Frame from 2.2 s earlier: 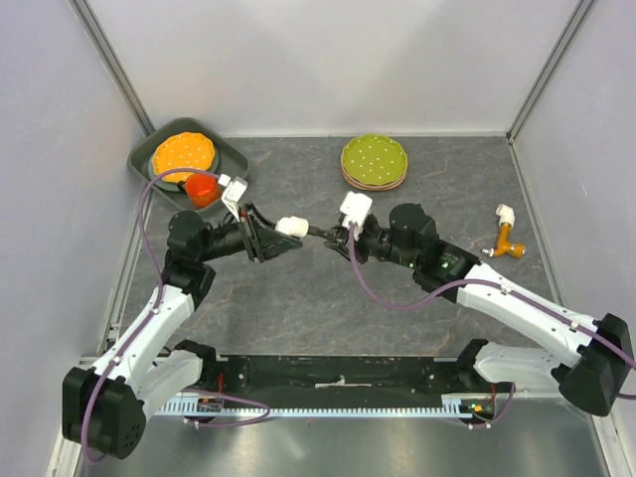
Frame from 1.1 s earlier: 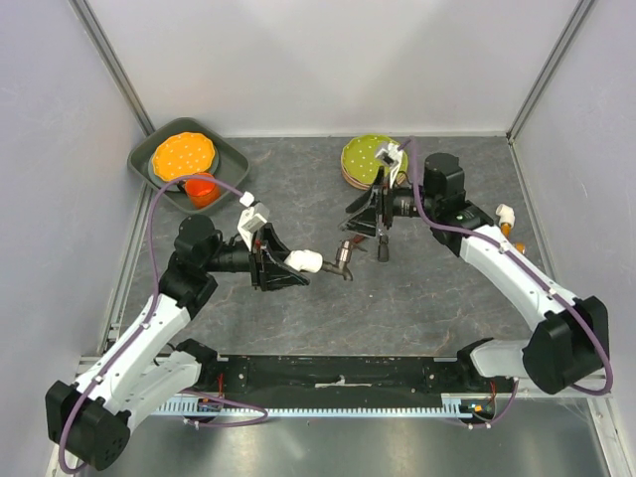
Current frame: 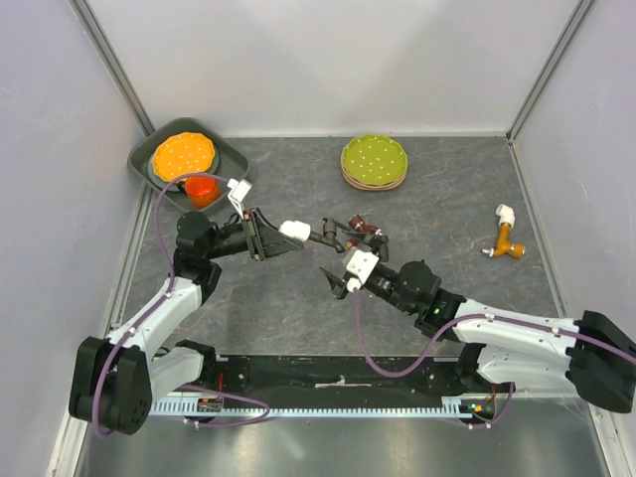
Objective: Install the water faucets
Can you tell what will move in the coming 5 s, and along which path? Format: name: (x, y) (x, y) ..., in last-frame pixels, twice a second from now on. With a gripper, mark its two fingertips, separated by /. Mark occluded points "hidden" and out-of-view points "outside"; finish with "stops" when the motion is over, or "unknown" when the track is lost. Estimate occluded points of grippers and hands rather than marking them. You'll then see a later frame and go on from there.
dark metal faucet with white elbow: (312, 234) (311, 237) (310, 241) (308, 243) (306, 245) (303, 243) (306, 237) (312, 235) (315, 235) (313, 238) (310, 240)
robot's left gripper: (302, 242)/(302, 244) (302, 245)/(302, 247) (302, 248)/(301, 251) (300, 251)/(299, 257) (299, 250)/(299, 256) (297, 242)/(300, 254) (294, 237)/(298, 255) (295, 236)/(300, 248) (292, 234)/(300, 240) stops
robot's right gripper: (322, 265)/(342, 231) (321, 251)/(342, 225) (321, 244)/(327, 236) (322, 249)/(326, 240) (317, 259)/(319, 252) (316, 253)/(317, 247) (320, 251)/(323, 245) (327, 247)/(331, 240) (328, 247)/(332, 240) (325, 251)/(329, 243) (323, 253)/(326, 246)

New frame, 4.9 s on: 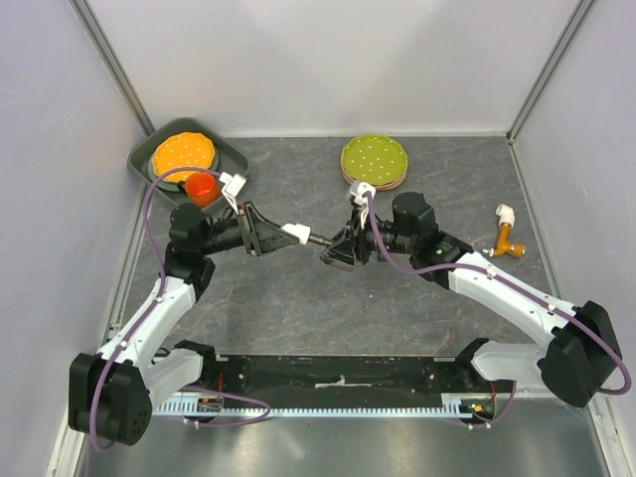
dark metal faucet with white elbow: (312, 240) (304, 240) (296, 307) (291, 317) (291, 317) hidden hidden hidden (271, 290) (276, 282) (284, 275)
robot's left gripper: (297, 236)/(299, 239) (291, 231)/(294, 237) (292, 231)/(292, 231) (286, 233)/(289, 234) (294, 299)/(317, 304) (285, 326)/(314, 335) (255, 314)/(285, 313) (260, 309)/(291, 304) (258, 306)/(284, 297) (268, 302)/(286, 296) (280, 300)/(298, 299)
robot's right gripper: (324, 252)/(328, 245) (315, 252)/(317, 248) (323, 239)/(334, 221) (324, 262)/(345, 238) (357, 256)/(387, 244) (379, 252)/(411, 246) stops

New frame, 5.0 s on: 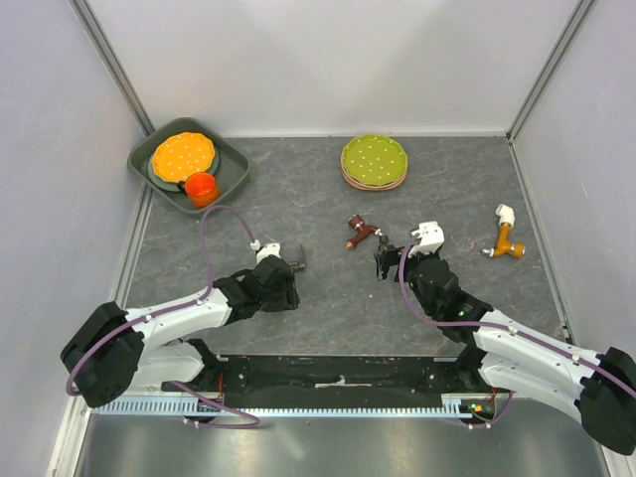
dark metal faucet with white elbow: (283, 275) (297, 277) (312, 281) (304, 245) (303, 247) (304, 247) (304, 246) (303, 241) (301, 241) (296, 245) (296, 248)
robot's left gripper: (280, 300)/(297, 299) (292, 267)/(308, 274) (308, 258)/(321, 270) (288, 229)/(300, 228) (287, 236)/(293, 230) (290, 237)/(295, 231) (289, 233)/(294, 227) (289, 228)/(293, 223) (287, 229)/(291, 225) (281, 235)/(284, 228) (280, 239)/(284, 231)
robot's right gripper: (377, 252)/(409, 246) (364, 258)/(393, 247) (363, 267)/(387, 252) (345, 289)/(365, 262) (329, 280)/(351, 251) (315, 267)/(334, 242) (315, 257)/(320, 251) (316, 248)/(321, 247) (317, 239)/(327, 246) (329, 246)/(354, 240) (314, 278)/(336, 247)

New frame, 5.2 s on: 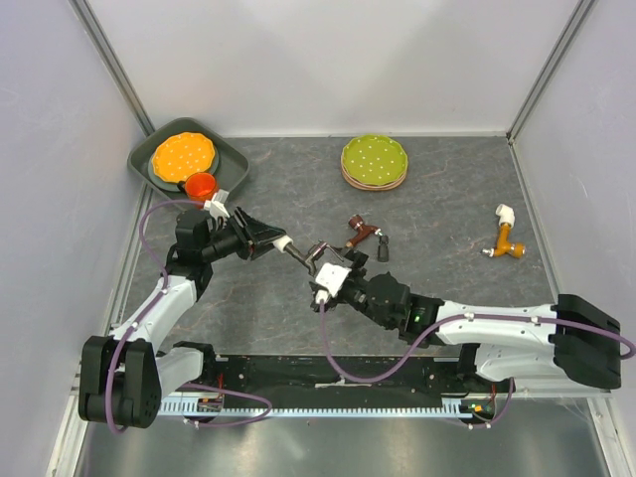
robot's left gripper: (280, 239)/(284, 231) (280, 240)/(284, 232) (280, 239)/(284, 231) (280, 238)/(284, 230) (278, 229)/(282, 222) (274, 225)/(278, 218) (280, 232)/(283, 225) stops
robot's right gripper: (312, 280)/(330, 247) (307, 273)/(318, 243) (306, 257)/(311, 246) (302, 260)/(308, 251) (302, 244)/(308, 241) (290, 247)/(292, 250) (304, 235)/(315, 231) (311, 271)/(335, 242) (302, 294)/(313, 265) (295, 276)/(298, 258) (295, 260)/(298, 250)

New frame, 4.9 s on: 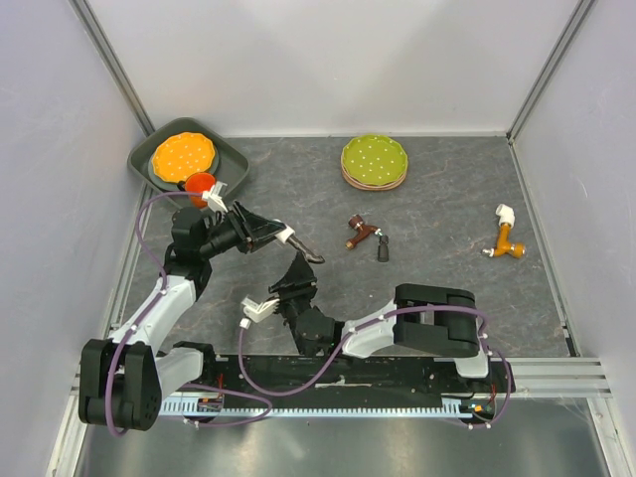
dark metal faucet with white elbow: (294, 249) (295, 241) (295, 239) (296, 239) (298, 242) (300, 245) (299, 245) (299, 245) (299, 245) (299, 242) (298, 230)
robot's right gripper: (296, 259)/(299, 250) (292, 257)/(301, 241) (298, 237)/(310, 228) (307, 231)/(313, 231) (314, 226)/(319, 233) (323, 223)/(346, 214) (304, 271)/(325, 238) (304, 271)/(315, 242) (309, 255)/(315, 240) (305, 252)/(318, 234) (306, 241)/(322, 229)

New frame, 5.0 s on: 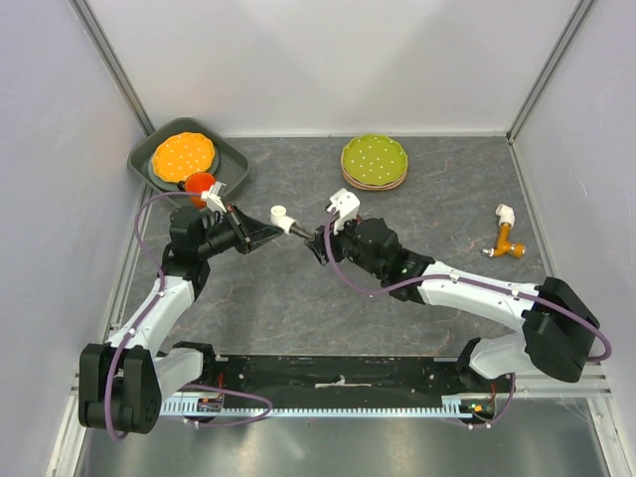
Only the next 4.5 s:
dark metal faucet with white elbow: (298, 230) (298, 235) (297, 248) (294, 252) (295, 252) (296, 250) (295, 250) (295, 244) (315, 264) (324, 279)
robot's left gripper: (281, 230)/(281, 230) (280, 233)/(283, 226) (267, 232)/(278, 221) (271, 236)/(283, 226) (274, 237)/(284, 228) (277, 236)/(283, 231) (276, 235)/(283, 230) (273, 228)/(281, 224) (261, 226)/(276, 219) (250, 223)/(269, 220)
robot's right gripper: (307, 241)/(323, 228) (309, 249)/(324, 237) (306, 259)/(320, 242) (309, 256)/(322, 238) (304, 260)/(315, 243) (303, 257)/(313, 242) (300, 257)/(314, 242) (300, 250)/(318, 238) (322, 269)/(339, 258) (329, 285)/(346, 275)

